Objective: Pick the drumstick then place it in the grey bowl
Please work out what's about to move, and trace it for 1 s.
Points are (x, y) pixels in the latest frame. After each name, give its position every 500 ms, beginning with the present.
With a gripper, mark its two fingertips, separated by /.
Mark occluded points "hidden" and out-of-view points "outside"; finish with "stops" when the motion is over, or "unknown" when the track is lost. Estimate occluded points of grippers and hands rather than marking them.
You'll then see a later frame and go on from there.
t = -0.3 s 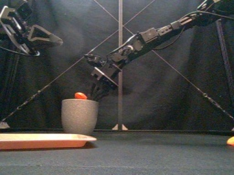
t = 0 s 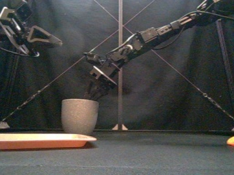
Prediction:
right gripper: (89, 102)/(84, 98) (90, 85)/(86, 81) (120, 70)/(117, 66)

